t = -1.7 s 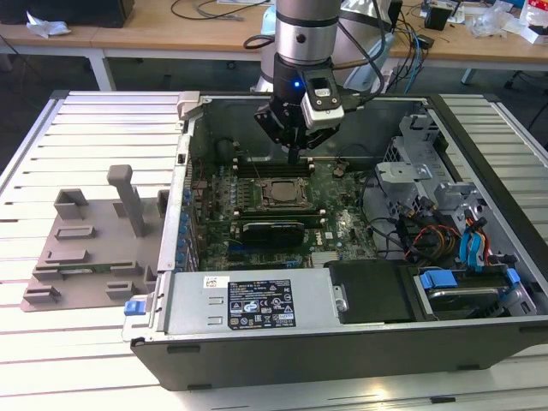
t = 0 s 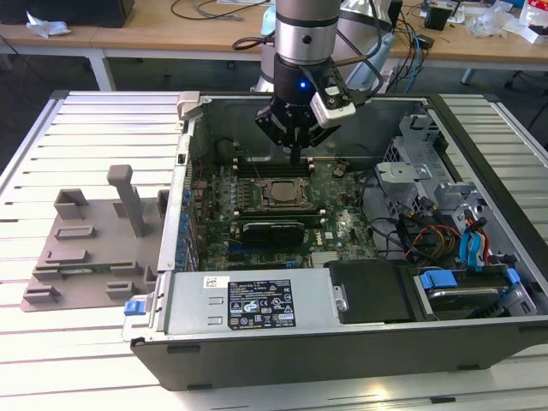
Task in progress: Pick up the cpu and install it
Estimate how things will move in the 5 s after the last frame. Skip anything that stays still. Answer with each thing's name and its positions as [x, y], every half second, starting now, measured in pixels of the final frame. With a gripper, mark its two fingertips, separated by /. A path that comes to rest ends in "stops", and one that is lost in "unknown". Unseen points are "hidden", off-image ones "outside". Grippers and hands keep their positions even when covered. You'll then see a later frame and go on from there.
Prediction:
gripper: [294, 164]/[294, 164] [295, 164]/[294, 164] [295, 164]/[295, 164] [295, 164]/[295, 164] [295, 164]/[295, 164] [292, 164]/[292, 164] [287, 164]/[286, 164] [280, 164]/[279, 164] [275, 164]/[274, 164] [269, 164]/[268, 164] [263, 164]/[263, 164]

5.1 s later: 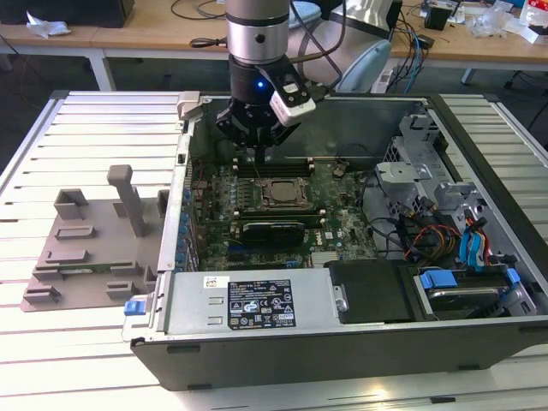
gripper: [262, 164]/[261, 164] [256, 165]/[255, 165] [249, 164]/[249, 164] [244, 160]/[243, 160] [242, 159]/[242, 159] [242, 158]/[242, 158] [244, 157]/[244, 158] [247, 158]/[247, 158] [248, 158]/[248, 158] stops

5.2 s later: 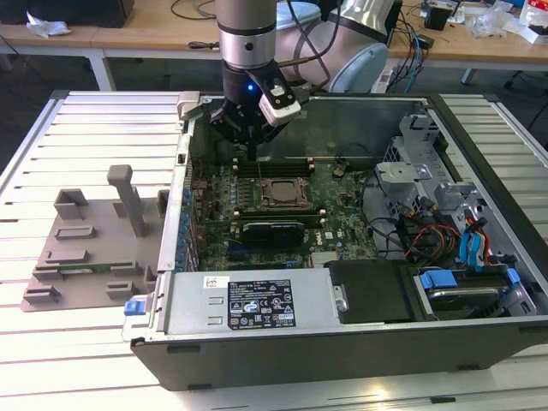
metal CPU socket lever: [259, 165] [262, 164] [274, 168] [279, 170] [279, 170] [279, 170] [279, 170] [279, 171] [279, 173] stops
gripper: [253, 160]/[252, 160] [256, 161]/[256, 161] [261, 162]/[261, 162] [263, 166]/[262, 166] [267, 168]/[267, 168] [270, 168]/[270, 168] [276, 168]/[276, 168] [277, 168]/[276, 168] [280, 170]/[279, 170] [286, 178]/[285, 178] [291, 179]/[291, 179]

